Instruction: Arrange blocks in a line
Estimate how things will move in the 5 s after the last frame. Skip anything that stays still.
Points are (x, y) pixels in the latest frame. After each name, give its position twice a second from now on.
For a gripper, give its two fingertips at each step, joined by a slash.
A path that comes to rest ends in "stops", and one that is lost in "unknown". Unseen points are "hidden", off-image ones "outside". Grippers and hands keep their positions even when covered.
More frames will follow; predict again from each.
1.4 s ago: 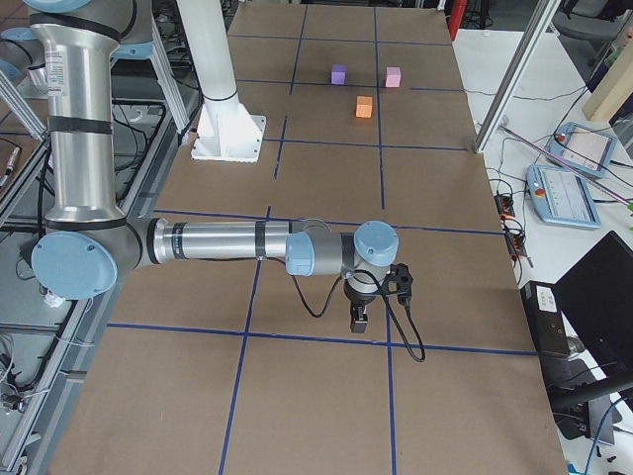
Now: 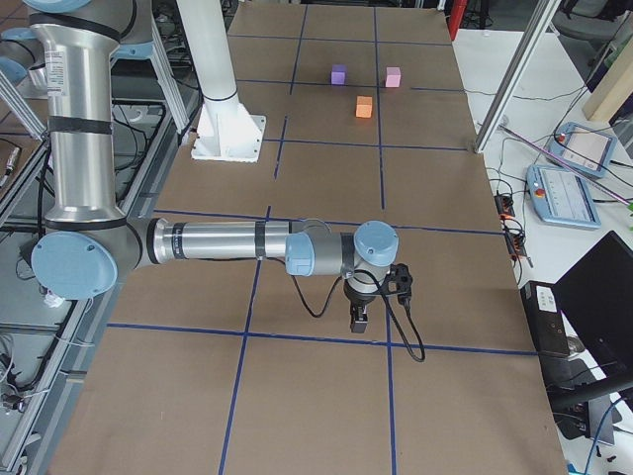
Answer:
orange block: (364, 107) (364, 107) (364, 107) (364, 107) (364, 107) (364, 107) (364, 107) (364, 107) (368, 88) (372, 69) (368, 62)
right gripper: outside outside outside (365, 101)/(365, 92) (366, 105)/(366, 96) (365, 109)/(365, 100) (362, 112)/(363, 103) (360, 114)/(361, 106) (364, 94)/(365, 87) (368, 75)/(369, 68) (364, 67)/(364, 61)

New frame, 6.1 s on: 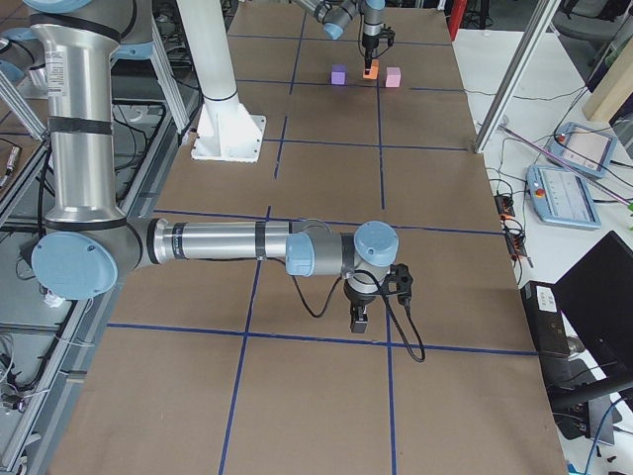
right gripper: (367, 75)/(368, 68) (365, 78)/(366, 71) (364, 81)/(365, 74) (363, 83)/(364, 76) (362, 84)/(363, 75) (367, 67)/(368, 59) (372, 49)/(372, 41) (375, 41)/(375, 33) outside outside outside

